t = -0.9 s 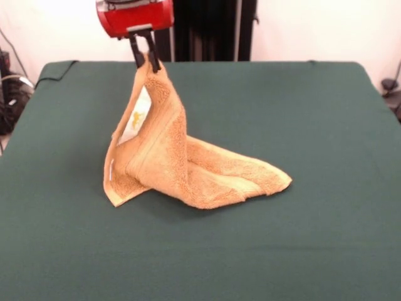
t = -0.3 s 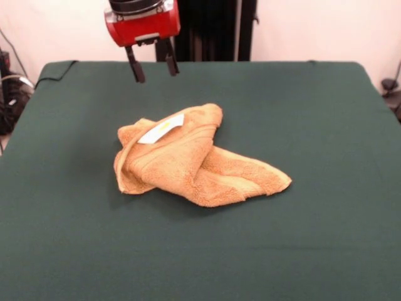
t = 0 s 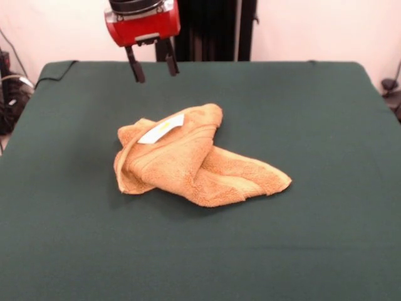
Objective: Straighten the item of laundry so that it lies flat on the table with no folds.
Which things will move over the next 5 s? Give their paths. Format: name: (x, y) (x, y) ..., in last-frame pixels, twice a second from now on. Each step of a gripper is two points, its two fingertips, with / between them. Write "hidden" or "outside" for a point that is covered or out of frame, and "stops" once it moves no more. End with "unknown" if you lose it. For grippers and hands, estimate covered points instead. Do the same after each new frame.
gripper: (175, 75)/(150, 81) (172, 76)/(147, 81) (184, 73)/(157, 78) (211, 60)/(181, 65) (199, 55)/(165, 58) (175, 59)/(138, 61) (169, 85)/(131, 87) (174, 128)/(138, 132) (183, 155)/(147, 159) (165, 178)/(129, 181) (157, 182)/(121, 185)

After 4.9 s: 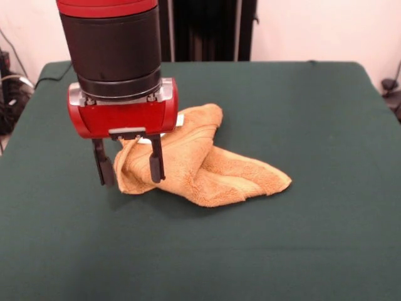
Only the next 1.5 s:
gripper: (158, 182)/(122, 185) (146, 176)/(111, 178) (125, 154)/(91, 155) (111, 148)/(77, 149)

